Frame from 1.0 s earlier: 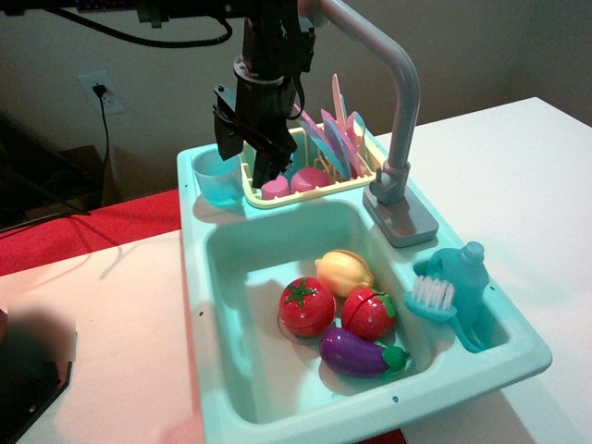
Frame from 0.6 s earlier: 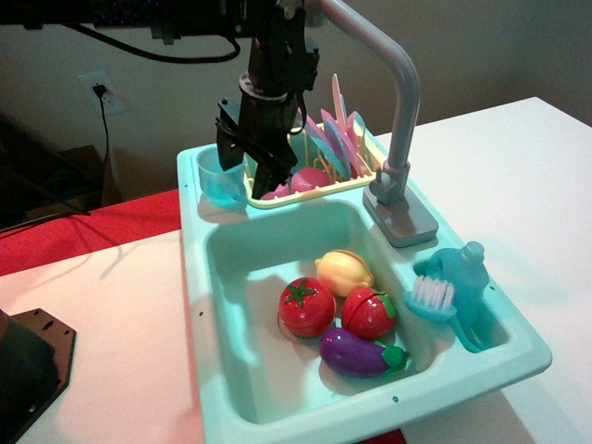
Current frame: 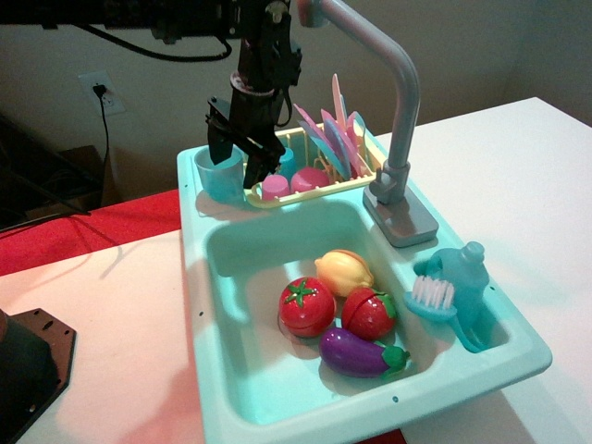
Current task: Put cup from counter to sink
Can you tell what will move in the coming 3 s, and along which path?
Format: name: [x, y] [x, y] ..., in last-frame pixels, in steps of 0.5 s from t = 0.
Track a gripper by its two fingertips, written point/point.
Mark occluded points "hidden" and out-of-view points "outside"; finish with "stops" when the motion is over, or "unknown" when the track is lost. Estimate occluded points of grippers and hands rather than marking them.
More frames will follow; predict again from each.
translucent blue cup: [220, 174] [223, 177] [226, 179] [262, 199] [279, 246] [265, 251] [253, 261]
black robot gripper: [217, 163]/[248, 188] [224, 179]/[242, 196] [230, 195]/[236, 204] [267, 222]/[273, 232] [283, 272]/[289, 284] [269, 268]/[276, 282] [255, 263]/[268, 281]

